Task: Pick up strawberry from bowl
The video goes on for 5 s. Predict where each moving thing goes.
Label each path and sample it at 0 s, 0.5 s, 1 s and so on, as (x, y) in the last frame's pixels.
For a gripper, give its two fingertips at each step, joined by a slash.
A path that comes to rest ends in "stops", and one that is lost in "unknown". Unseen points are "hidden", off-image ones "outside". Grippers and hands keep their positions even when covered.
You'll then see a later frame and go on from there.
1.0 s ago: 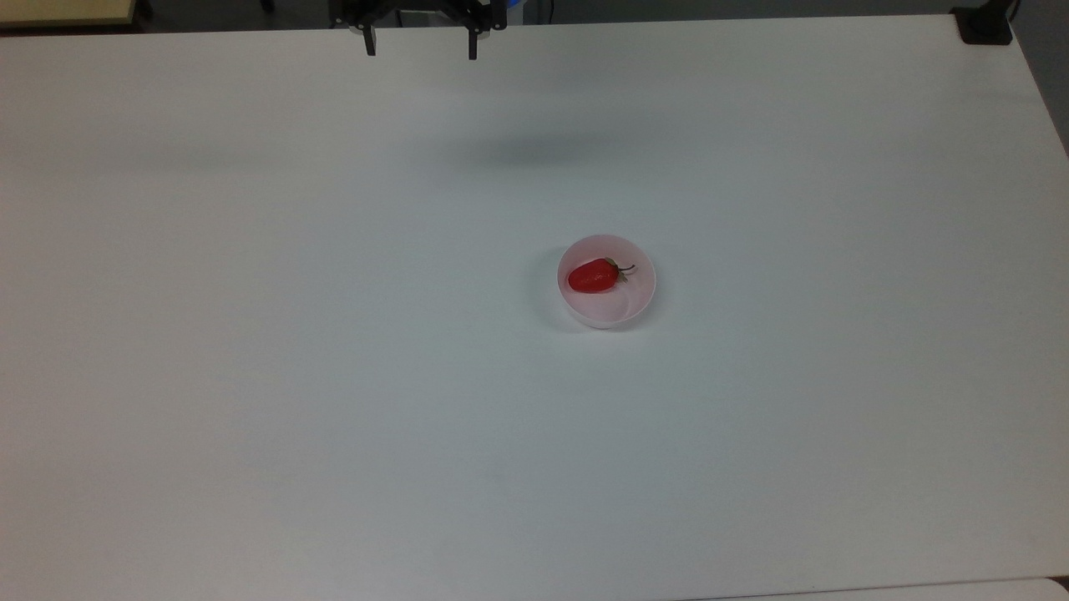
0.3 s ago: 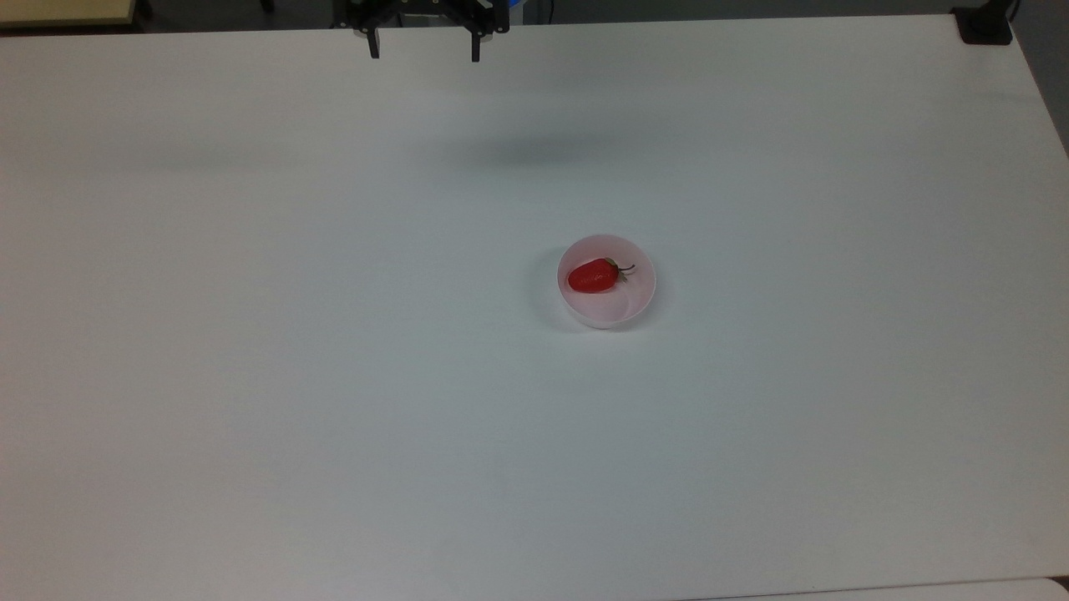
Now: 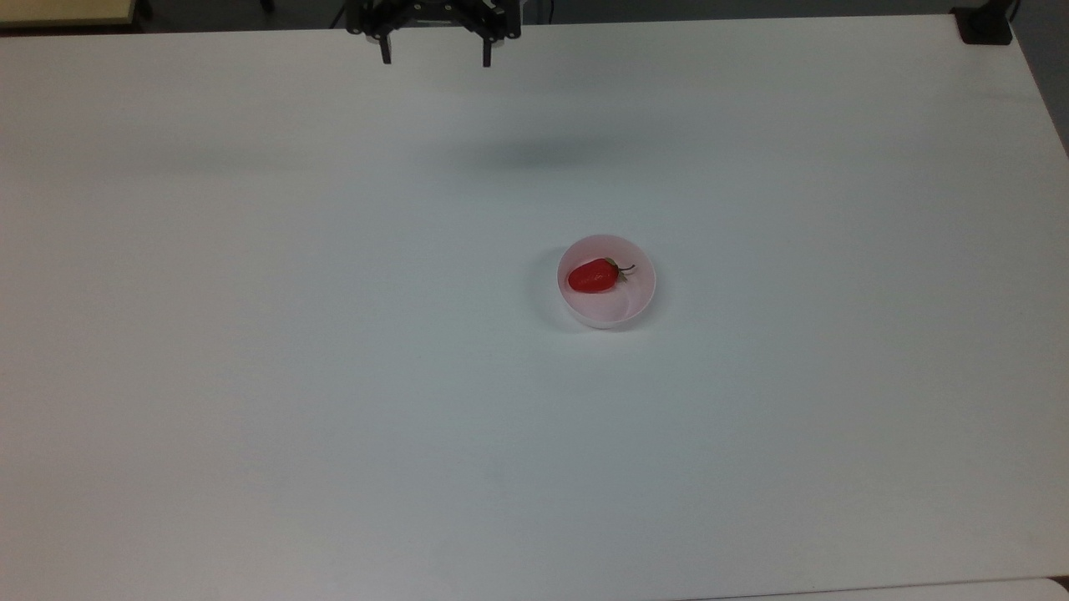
black robot gripper: (388, 63)/(486, 67) (469, 119)/(562, 135) (538, 194)/(613, 229) (578, 241)/(632, 277) (587, 262)/(636, 298) (593, 271)/(631, 299) (588, 259)/(632, 282) (566, 245)/(620, 266) (585, 262)/(636, 293) (597, 276)/(640, 304) (600, 280)/(634, 302)

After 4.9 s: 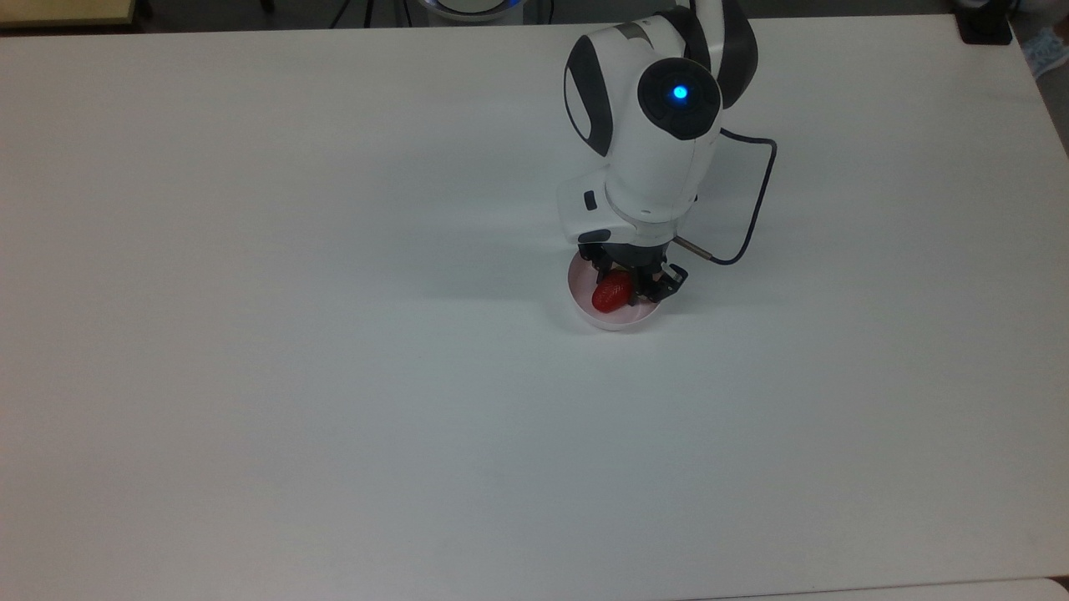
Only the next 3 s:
red toy strawberry: (615, 289) (610, 275) (559, 254) (472, 273) (409, 282) (393, 273) (392, 273)
black robot gripper: (600, 282)/(633, 305) (593, 271)/(629, 289) (539, 254)/(581, 258) (452, 273)/(493, 275) (384, 285)/(438, 285) (364, 273)/(445, 273) (383, 173)/(478, 180)

